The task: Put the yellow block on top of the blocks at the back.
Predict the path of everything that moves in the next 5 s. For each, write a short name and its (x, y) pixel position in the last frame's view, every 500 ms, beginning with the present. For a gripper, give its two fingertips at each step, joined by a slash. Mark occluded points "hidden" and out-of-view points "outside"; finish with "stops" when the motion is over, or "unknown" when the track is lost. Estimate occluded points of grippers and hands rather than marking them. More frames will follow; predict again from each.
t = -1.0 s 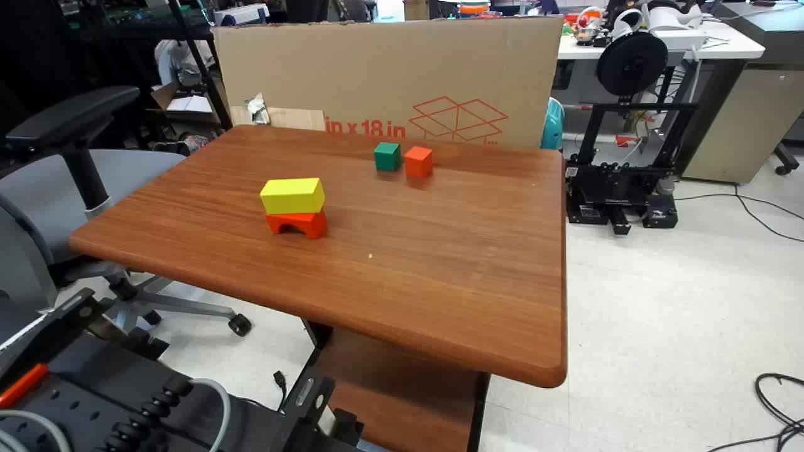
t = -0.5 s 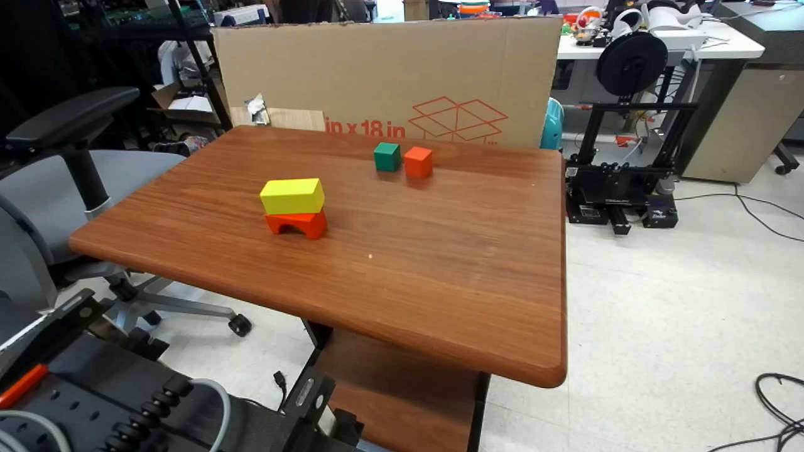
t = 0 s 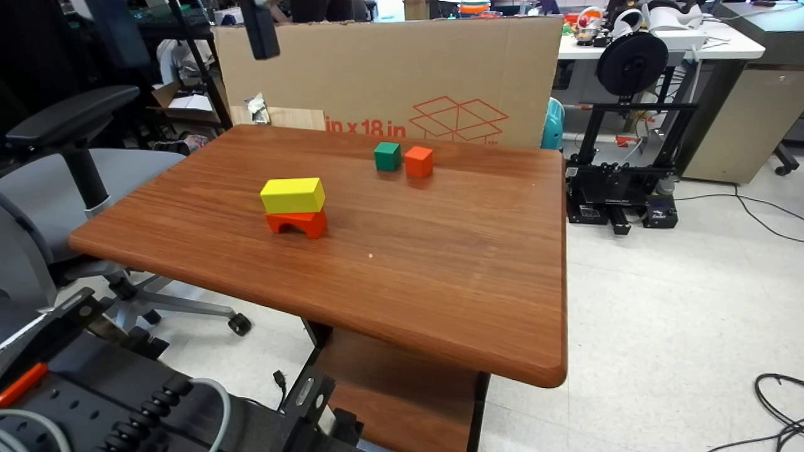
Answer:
yellow block: (293, 196) (293, 196) (293, 196) (293, 196) (293, 196) (305, 180) (330, 148) (355, 115) (386, 104) (396, 118) (407, 124)
gripper: (264, 55)/(141, 62) (295, 138)/(200, 149) (303, 179)/(218, 186) (313, 188)/(234, 194) (316, 191)/(243, 197) (322, 193)/(264, 198) (325, 187)/(275, 190) (377, 126)/(326, 123) (411, 109)/(364, 106) (420, 123)/(378, 119) (428, 130)/(387, 126)

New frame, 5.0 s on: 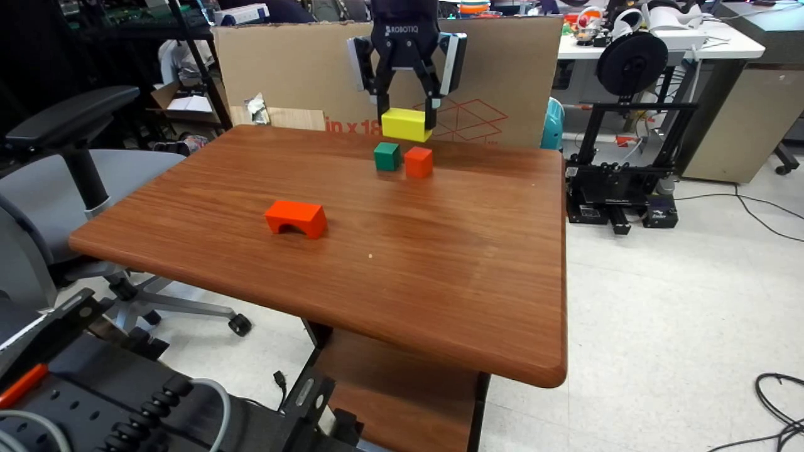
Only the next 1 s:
yellow block: (407, 124) (403, 134) (399, 143)
gripper: (428, 130)/(387, 126) (426, 140)/(386, 136) (422, 147)/(379, 142)

